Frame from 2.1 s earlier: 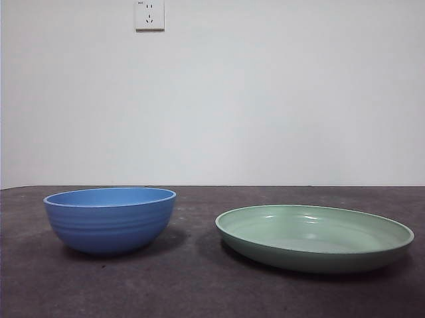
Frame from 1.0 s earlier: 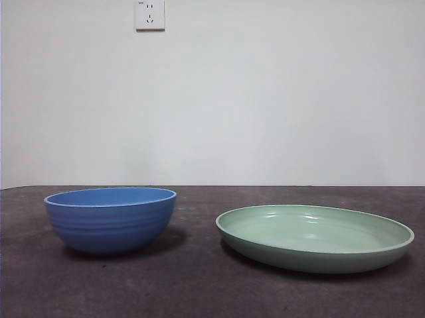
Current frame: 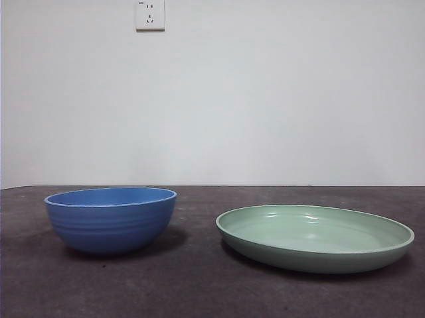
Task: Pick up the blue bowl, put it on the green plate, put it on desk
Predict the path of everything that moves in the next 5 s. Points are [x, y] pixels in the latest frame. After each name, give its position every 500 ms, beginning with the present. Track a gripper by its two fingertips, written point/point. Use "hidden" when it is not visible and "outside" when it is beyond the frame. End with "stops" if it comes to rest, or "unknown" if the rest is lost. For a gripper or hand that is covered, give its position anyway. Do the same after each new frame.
blue bowl: [110, 220] [110, 220] [110, 220] [110, 220] [110, 220] [110, 220] [113, 206] [147, 169] [235, 165] [304, 192] [316, 215]
left gripper: outside outside [7, 84]/[72, 32] [30, 166]/[97, 128] [30, 216]/[95, 190] [41, 227]/[84, 211] [59, 205]/[73, 200] [98, 165]/[107, 162] [183, 161]/[191, 159] [247, 188]/[254, 185] [251, 184]/[276, 175]

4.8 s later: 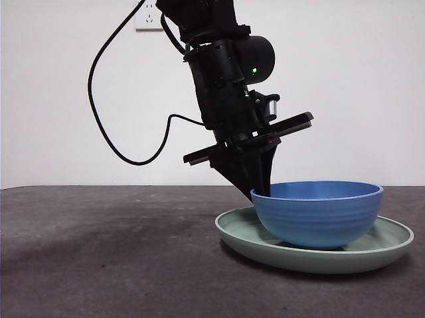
blue bowl: [317, 214] [315, 216] [315, 217] [315, 217] [315, 217] [315, 217] [313, 217] [310, 217] [310, 218] [297, 210] [244, 180]
green plate: [315, 238] [315, 238] [315, 238] [315, 238] [315, 238] [315, 238] [315, 238] [315, 238] [315, 240] [303, 233] [247, 204]
left gripper: [259, 207]/[266, 204] [240, 156]/[289, 139] [198, 61]/[259, 43] outside outside outside outside outside outside outside outside
right gripper: outside outside outside outside [420, 44]/[424, 53] [408, 126]/[424, 134] [390, 205]/[424, 213] [382, 227]/[412, 231] [379, 234]/[396, 233] [367, 223]/[380, 221] [317, 194]/[328, 194]

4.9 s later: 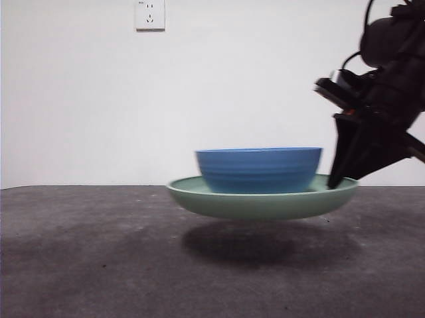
blue bowl: [259, 174] [183, 206] [171, 217] [168, 221] stops
green plate: [263, 197] [184, 232] [171, 242] [167, 246] stops
right gripper: [331, 188]/[341, 187] [266, 218]/[276, 217] [245, 220]/[269, 228] [250, 172]/[292, 185] outside outside outside outside outside outside outside

